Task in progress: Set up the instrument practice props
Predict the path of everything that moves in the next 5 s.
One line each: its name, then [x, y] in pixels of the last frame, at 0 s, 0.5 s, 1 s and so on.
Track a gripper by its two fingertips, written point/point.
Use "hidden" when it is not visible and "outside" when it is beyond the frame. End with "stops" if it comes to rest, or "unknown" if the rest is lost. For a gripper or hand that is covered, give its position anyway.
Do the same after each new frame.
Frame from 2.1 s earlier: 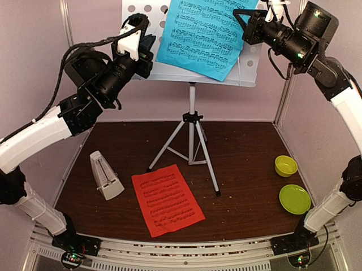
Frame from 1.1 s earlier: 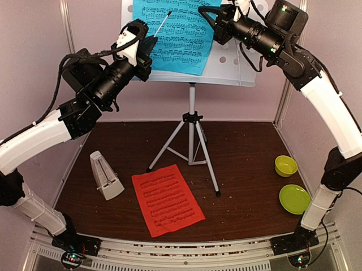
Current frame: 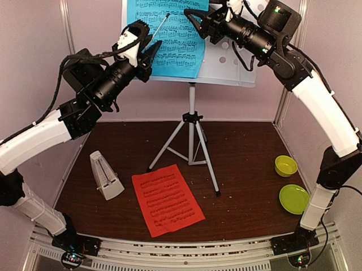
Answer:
red sheet music: [167, 200] [167, 200] [167, 200] [167, 200] [167, 200] [167, 200] [167, 200] [167, 199] [165, 197] [164, 193] [170, 194]
robot's left gripper: [153, 37]/[162, 43] [144, 31]/[167, 48] [109, 38]/[134, 50] [115, 99]/[139, 112] [127, 159]/[145, 173] [151, 199]/[161, 219] [178, 220]/[183, 237] [168, 224]/[171, 237] [166, 222]/[167, 228] [164, 217]/[164, 217] [168, 220]/[168, 220]
robot's right gripper: [186, 11]/[201, 2] [186, 14]/[212, 1] [228, 11]/[252, 7] [231, 75]/[251, 68] [219, 144]/[235, 131] [217, 175]/[233, 161] [222, 169]/[241, 160] [228, 166]/[247, 161] [226, 166]/[246, 161] [225, 167]/[244, 163] [210, 193]/[225, 192]

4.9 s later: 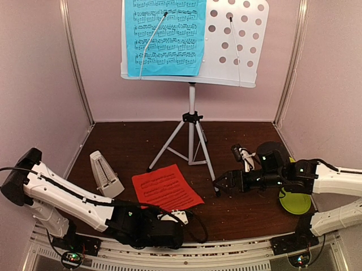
red sheet music: [166, 191] [181, 201] [189, 207] [193, 212] [197, 204] [196, 187] [200, 159] [208, 144] [211, 136] [195, 86] [184, 49]
robot's left gripper: [165, 216]/[165, 216] [175, 226]/[175, 227] [178, 233]/[178, 233] [179, 240]/[179, 240] [167, 219]/[174, 243] [141, 194]/[158, 214] [157, 184]/[170, 205] [166, 155]/[181, 171] [183, 138]/[186, 141] [176, 93]/[176, 93] [162, 37]/[162, 37]
robot's right gripper: [213, 184]/[230, 181] [207, 201]/[220, 207] [206, 209]/[218, 219] [204, 210]/[209, 214] [204, 197]/[204, 197] [208, 189]/[208, 188] [221, 168]/[221, 168] [236, 153]/[236, 152] [242, 144]/[242, 144] [245, 106]/[247, 104] [239, 60]/[251, 63]

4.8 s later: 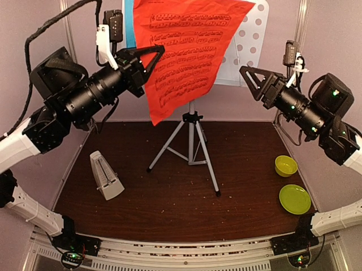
red sheet music: [185, 52] [181, 42] [180, 38] [184, 39] [196, 36] [211, 37] [219, 37] [225, 37] [227, 37] [225, 37] [223, 38]
robot's left gripper: [163, 49]/[163, 49] [160, 24]/[160, 24] [165, 17]/[165, 17] [167, 20]/[167, 20] [178, 19]/[178, 19] [195, 21]/[196, 21] [207, 23]/[207, 24] [209, 22]/[209, 22] [209, 23]/[213, 26] [194, 23]/[214, 37] [147, 8]/[175, 18]
robot's right gripper: [242, 68]/[250, 69] [238, 49]/[254, 52] [231, 45]/[244, 47] [233, 45]/[233, 45] [233, 46]/[233, 46] [232, 45]/[233, 45] [232, 45]/[232, 45] [231, 45]/[232, 45] [228, 45]/[236, 44] [231, 43]/[249, 41] [239, 41]/[264, 41]

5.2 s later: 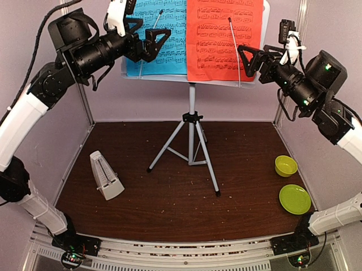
white metronome: [106, 177] [106, 177] [106, 177] [106, 177] [106, 177] [111, 178] [132, 185] [158, 187] [174, 189] stops
robot's left gripper: [143, 22]/[170, 33] [117, 89]/[139, 94] [107, 123]/[129, 122] [83, 154]/[105, 149] [87, 164]/[109, 159] [94, 167]/[110, 164] [117, 170]/[132, 170] [147, 174]/[162, 175] [163, 169]/[190, 169] [137, 149]/[160, 146] [117, 158]/[139, 153]
robot's right gripper: [239, 47]/[264, 47] [243, 82]/[265, 80] [239, 105]/[259, 100] [237, 132]/[256, 126] [233, 144]/[252, 139] [232, 146]/[251, 142] [232, 146]/[251, 142] [231, 149]/[249, 144] [224, 153]/[243, 148] [194, 169]/[219, 165] [160, 172]/[189, 170]

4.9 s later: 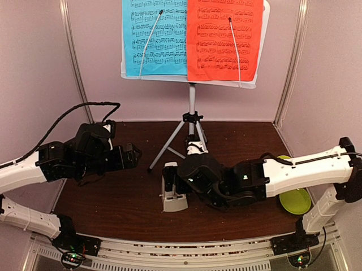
white metronome: [174, 189] [174, 189] [174, 189] [174, 187] [175, 180] [179, 177] [183, 174] [186, 174] stops
robot's left gripper: [118, 157]/[141, 153] [107, 161]/[129, 156] [105, 162]/[127, 156] [110, 163]/[132, 161] [128, 169]/[144, 175] [135, 179]/[147, 191] [148, 182]/[162, 205] [161, 182]/[175, 206] [163, 186]/[177, 207] [160, 181]/[176, 203] [165, 183]/[178, 200]
robot's right gripper: [164, 171]/[192, 169] [154, 178]/[182, 176] [161, 181]/[183, 179] [165, 180]/[184, 178] [168, 167]/[185, 164] [176, 168]/[189, 162] [181, 162]/[194, 161] [183, 165]/[197, 165] [186, 163]/[200, 164] stops

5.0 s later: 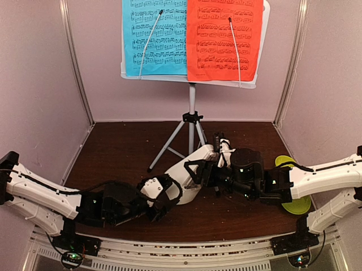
white metronome: [189, 175] [187, 176] [180, 183] [176, 190] stops
robot's left gripper: [165, 183]/[178, 200] [165, 182]/[178, 200] [138, 166]/[159, 181] [129, 168]/[150, 180] [127, 168]/[148, 180] [127, 175]/[145, 184] [145, 191]/[155, 196] [155, 189]/[163, 192] [142, 165]/[161, 173] [153, 176]/[174, 187] [163, 176]/[185, 184]
robot's right gripper: [186, 164]/[200, 165] [186, 164]/[200, 165] [174, 172]/[192, 170] [164, 180]/[183, 178] [162, 182]/[185, 181] [177, 181]/[201, 178] [189, 201]/[200, 197] [186, 206]/[193, 203] [187, 207]/[196, 202] [193, 195]/[207, 191] [196, 195]/[211, 190]

